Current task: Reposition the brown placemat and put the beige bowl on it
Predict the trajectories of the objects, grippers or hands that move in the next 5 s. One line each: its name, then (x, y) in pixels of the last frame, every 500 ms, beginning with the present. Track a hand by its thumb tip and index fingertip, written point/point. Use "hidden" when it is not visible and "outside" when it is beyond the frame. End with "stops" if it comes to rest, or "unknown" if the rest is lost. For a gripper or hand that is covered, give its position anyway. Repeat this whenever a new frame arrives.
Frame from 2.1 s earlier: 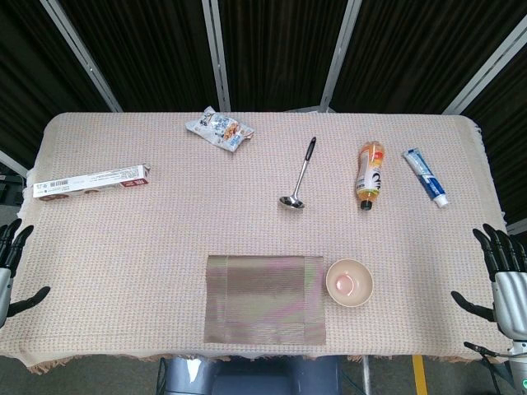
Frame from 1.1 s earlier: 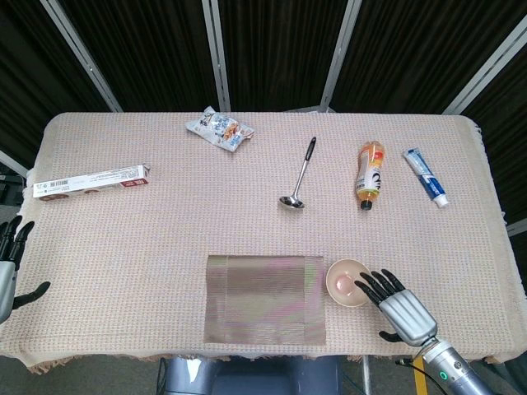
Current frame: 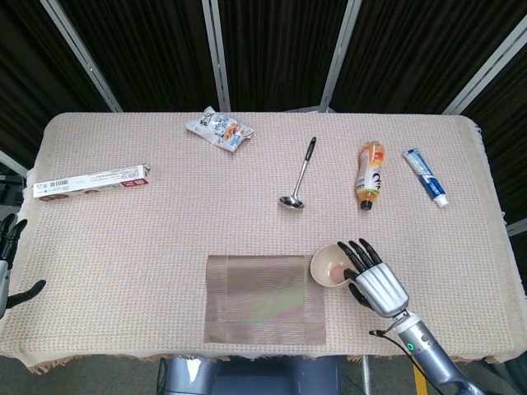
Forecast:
beige bowl: (333, 266) (361, 224) (397, 218) (410, 236) stops
left robot hand: (44, 281)/(26, 221) (43, 280)/(24, 219) (44, 280)/(25, 219) (56, 283)/(42, 224) (104, 298)/(113, 243) (168, 317)/(186, 291) (211, 328)/(222, 319) (209, 333)/(222, 325) (211, 334)/(225, 327) (214, 337)/(228, 329) (215, 342)/(230, 333)
right robot hand: (350, 285)/(346, 276) (375, 244)/(372, 235) (405, 237)/(403, 219) (413, 262)/(411, 209) (429, 277)/(438, 217) (435, 288)/(447, 228) (437, 290)/(449, 230) stops

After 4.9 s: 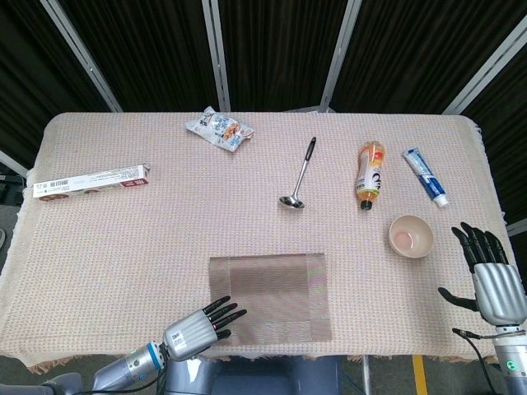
brown placemat: (270, 300) (270, 300) (270, 300) (270, 299) (271, 298) (272, 297) (272, 297) (271, 297) (270, 295) (268, 290) (261, 267)
left robot hand: (215, 342)/(230, 332) (217, 343)/(232, 333) (214, 343)/(229, 332) (214, 343)/(228, 332) (220, 343)/(233, 334) (223, 344)/(236, 335) (226, 342)/(237, 336) (228, 339)/(235, 334) (236, 312)/(240, 308) (237, 237)/(242, 235) (182, 209)/(187, 209)

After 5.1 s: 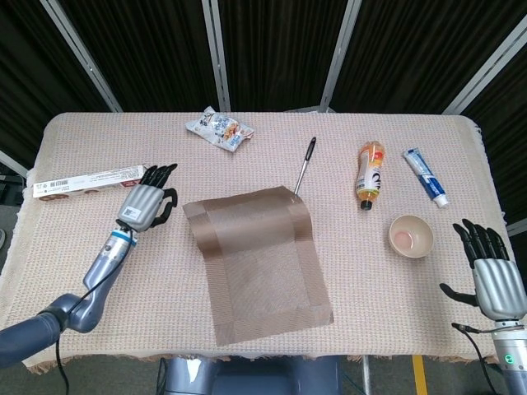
brown placemat: (260, 263) (262, 264) (262, 264) (262, 264) (262, 264) (261, 264) (260, 263) (260, 264) (271, 273) (304, 282) (323, 276)
left robot hand: (171, 203)/(175, 204) (134, 230)/(136, 174) (92, 245)/(83, 186) (76, 255)/(64, 195) (79, 256)/(68, 196) (81, 257)/(71, 197) (83, 259)/(73, 198) (84, 260)/(75, 200) (86, 261)/(78, 202) (88, 262)/(81, 202) (89, 262)/(83, 203)
right robot hand: (441, 285)/(454, 225) (426, 294)/(430, 234) (373, 316)/(348, 266) (338, 325)/(307, 293) (328, 325)/(297, 299) (325, 322)/(295, 295) (317, 315)/(294, 291) (312, 309)/(307, 303) (330, 316)/(325, 311) (364, 297)/(359, 293) (359, 254)/(354, 249)

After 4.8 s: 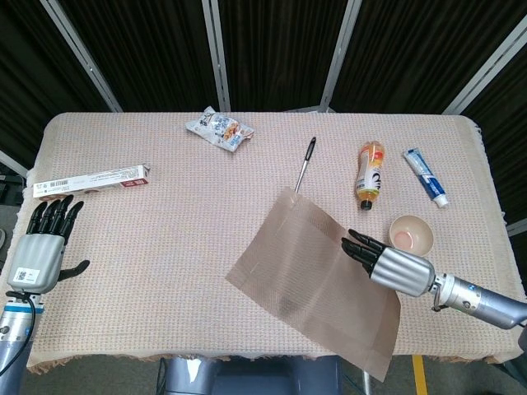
brown placemat: (323, 281) (323, 269) stops
left robot hand: (89, 262)/(82, 202) (88, 263)/(83, 204) (110, 263)/(119, 207) (180, 272)/(203, 240) (204, 283)/(230, 260) (222, 288)/(247, 268) (226, 286)/(250, 268) (232, 285)/(252, 270) (236, 284)/(252, 274) (239, 284)/(250, 279) (238, 281)/(242, 281)
right robot hand: (366, 267)/(361, 263) (350, 235)/(343, 228) (417, 228)/(404, 180) (424, 276)/(437, 216) (420, 285)/(433, 225) (420, 284)/(435, 224) (422, 283)/(438, 223) (424, 282)/(440, 223) stops

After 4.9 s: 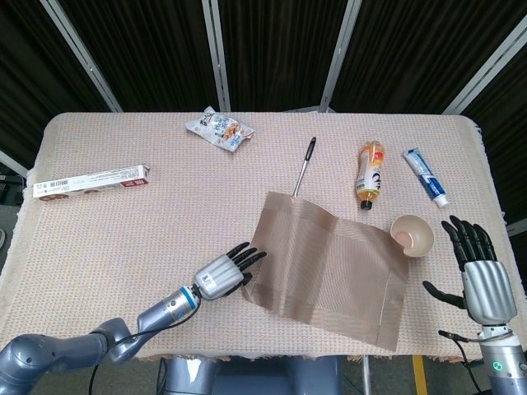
beige bowl: (411, 236) (411, 236) (411, 236) (411, 236) (411, 236) (411, 236) (411, 236) (413, 236) (397, 228) (328, 253) (273, 277)
brown placemat: (325, 271) (312, 270) (268, 275) (260, 286) (258, 289) stops
left robot hand: (242, 283)/(246, 282) (222, 275)/(226, 275) (174, 286)/(177, 288) (172, 320)/(176, 321) (163, 327)/(181, 300) (135, 296)/(150, 242) (107, 258)/(104, 199) (98, 254)/(89, 193) (93, 257)/(82, 195) (90, 256)/(77, 195) (86, 254)/(73, 193)
right robot hand: (423, 282)/(442, 221) (423, 284)/(442, 223) (422, 286)/(442, 225) (420, 288)/(441, 226) (422, 287)/(440, 226) (418, 286)/(427, 228) (407, 279)/(407, 236) (404, 261)/(406, 249) (387, 252)/(391, 248) (332, 277)/(332, 271) (280, 294)/(275, 286)

